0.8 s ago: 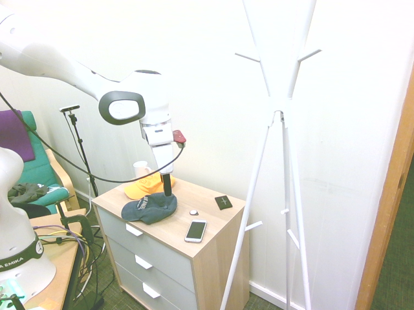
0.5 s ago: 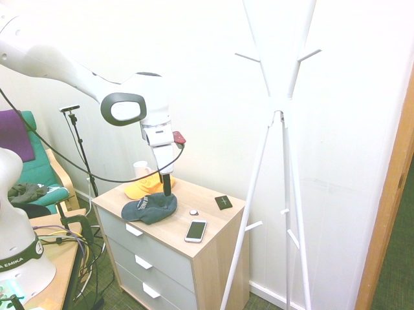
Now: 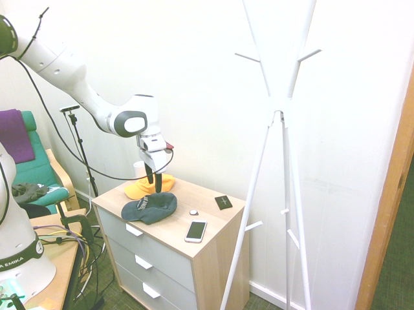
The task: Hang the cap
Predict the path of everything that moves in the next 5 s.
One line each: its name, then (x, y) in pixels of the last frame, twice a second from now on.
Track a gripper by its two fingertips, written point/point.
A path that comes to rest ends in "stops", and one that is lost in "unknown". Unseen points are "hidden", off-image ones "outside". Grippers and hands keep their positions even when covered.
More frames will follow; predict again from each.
dark blue baseball cap: (151, 208) (151, 208) (151, 208) (151, 208) (151, 208) (151, 208) (157, 201) (184, 157) (217, 101) (220, 71) (214, 90)
gripper: (159, 192)/(152, 183) (166, 202)/(159, 194) (164, 213)/(157, 205) (166, 215)/(159, 207) (166, 214)/(161, 208) (166, 213)/(163, 210) (168, 196)/(168, 196) (183, 137)/(183, 137) (213, 64)/(213, 65) (210, 21)/(210, 21) (201, 46)/(201, 46)

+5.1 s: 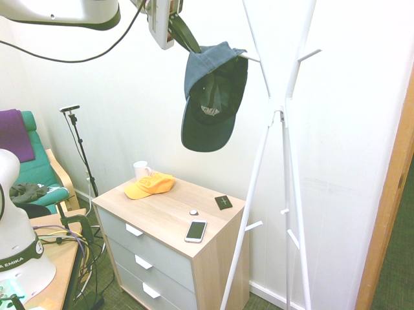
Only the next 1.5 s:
dark blue baseball cap: (213, 96) (231, 98) stops
gripper: (199, 57)/(199, 57) (198, 78)/(197, 80) (199, 79)/(196, 86) (200, 77)/(195, 92)

